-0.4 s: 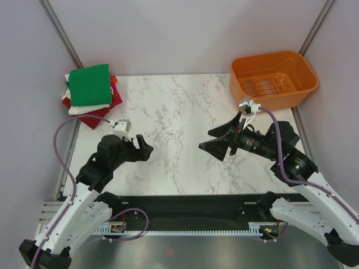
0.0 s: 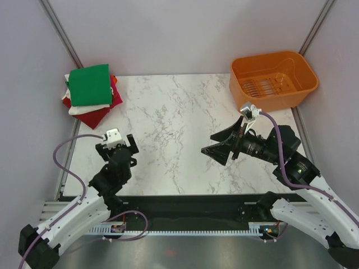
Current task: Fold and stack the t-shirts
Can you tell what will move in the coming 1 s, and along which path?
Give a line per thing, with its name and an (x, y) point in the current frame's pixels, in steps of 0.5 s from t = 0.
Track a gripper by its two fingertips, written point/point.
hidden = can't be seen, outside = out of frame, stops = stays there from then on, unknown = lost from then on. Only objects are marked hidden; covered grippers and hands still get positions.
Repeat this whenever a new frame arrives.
robot's left gripper: (109, 144)/(129, 138) (108, 144)/(127, 139) (115, 129)/(133, 128)

